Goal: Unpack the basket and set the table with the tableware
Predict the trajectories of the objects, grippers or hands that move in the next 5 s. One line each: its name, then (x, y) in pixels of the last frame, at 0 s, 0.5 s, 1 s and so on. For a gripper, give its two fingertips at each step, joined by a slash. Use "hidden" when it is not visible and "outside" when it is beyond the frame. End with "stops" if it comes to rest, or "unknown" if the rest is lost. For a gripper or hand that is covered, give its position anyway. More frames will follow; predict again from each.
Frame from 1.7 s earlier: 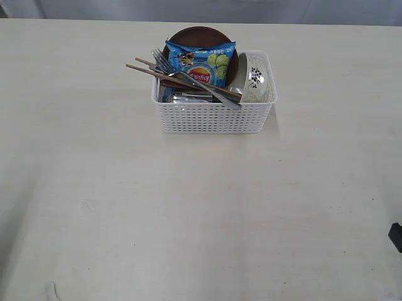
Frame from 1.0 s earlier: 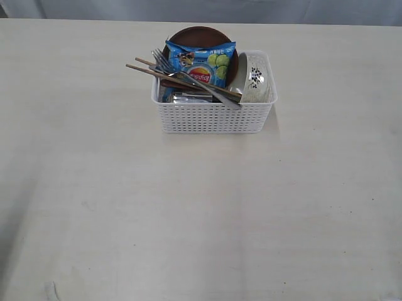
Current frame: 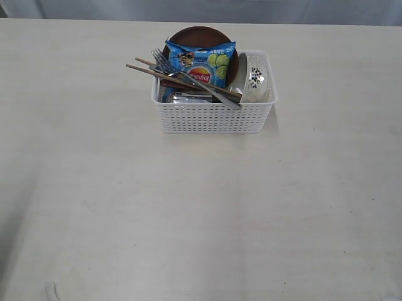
silver fork: (196, 79) (196, 79) (197, 79) (190, 83) (157, 106) (123, 129) (103, 149) (138, 159) (142, 167) (145, 179) (145, 179)
robot's right gripper: outside (195, 42)/(225, 32) (185, 88)/(208, 76) (197, 88)/(198, 87) (195, 72)/(197, 71) (144, 73)/(146, 72) (96, 163)/(99, 163) (149, 170)/(151, 170) (143, 173)/(145, 173) (133, 179)/(156, 177) (128, 168)/(153, 164)

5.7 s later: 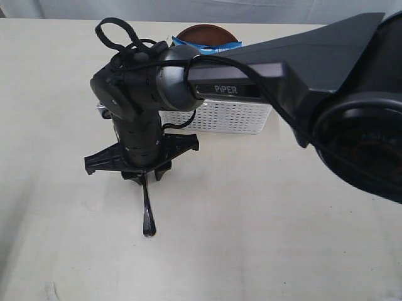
silver fork: (145, 179) (137, 182) (130, 184) stops
robot's right gripper: (141, 182)/(159, 178) (144, 182)/(147, 182) (128, 184)/(131, 184) (121, 170)/(146, 169) (141, 82)/(166, 73) (163, 90)/(180, 72) (177, 92)/(190, 73) (186, 83)/(187, 81) (194, 76)/(194, 76) (167, 77)/(192, 61) (172, 86)/(193, 71)

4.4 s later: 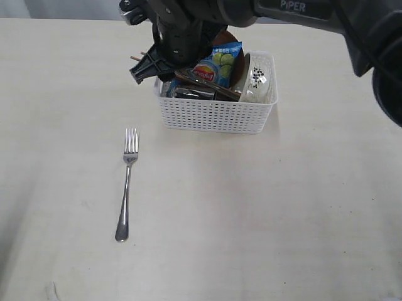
silver table knife: (196, 79) (196, 78) (196, 77) (196, 76) (196, 76) (196, 76) (196, 76) (197, 75) (196, 69) (195, 56) (193, 41)
robot's right gripper: (167, 79)/(191, 64) (171, 82)/(193, 67) (186, 77)/(191, 74) (191, 71)/(192, 70) (177, 87)/(196, 69) (186, 79)/(199, 67) (183, 83)/(203, 65) (191, 79)/(200, 70) (193, 69)/(201, 62) (185, 54)/(193, 46) (180, 39)/(190, 31)

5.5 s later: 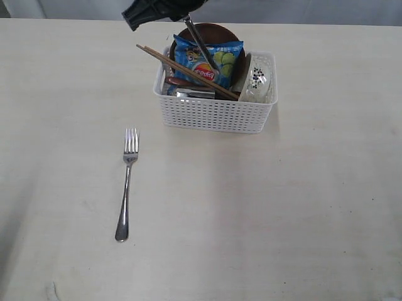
silver table knife: (191, 26) (148, 82) (105, 138) (88, 184) (94, 175) (91, 179) (89, 182) (89, 182) (89, 182) (89, 182) (65, 194)
robot's right gripper: (176, 12)/(187, 5) (148, 11)/(162, 7) (100, 110)/(116, 109) (78, 166)/(92, 165) (85, 156)/(98, 156) (97, 163)/(101, 163) (95, 164)/(109, 164) (75, 190)/(101, 179) (79, 189)/(104, 178) (82, 199)/(107, 187) (80, 195)/(80, 195)

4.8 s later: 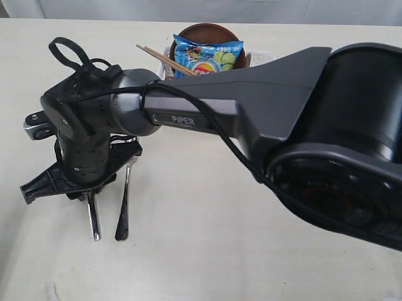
silver table knife: (89, 182) (53, 199) (57, 196) (61, 193) (69, 194) (79, 189) (79, 189) (79, 189) (84, 191) (98, 196) (101, 196)
robot's right gripper: (79, 199)/(99, 190) (68, 187)/(71, 185) (67, 231)/(81, 201) (71, 205)/(81, 195) (71, 207)/(77, 203) (89, 199)/(89, 199) (74, 194)/(102, 186) (58, 207)/(89, 194) (80, 199)/(86, 196) (94, 203)/(101, 202) (104, 193)/(104, 193)

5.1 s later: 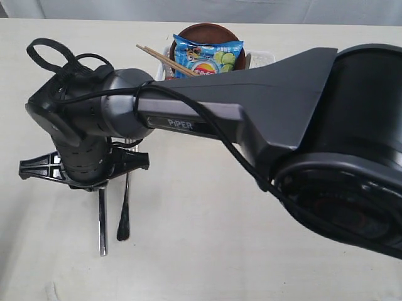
silver fork: (128, 184) (128, 184) (128, 184) (129, 184) (131, 183) (131, 183) (137, 181) (145, 179) (145, 179) (127, 188) (102, 200)
silver table knife: (102, 196) (102, 196) (102, 196) (99, 191) (89, 188) (78, 198) stops
robot's right gripper: (95, 186)/(95, 186) (85, 188)/(113, 183) (87, 208)/(114, 200) (98, 202)/(105, 200) (90, 190)/(97, 191) (79, 202)/(86, 203) (76, 195)/(104, 198) (125, 170)/(150, 167) (135, 172)/(158, 167) (138, 182)/(141, 182) (93, 196)/(96, 196)

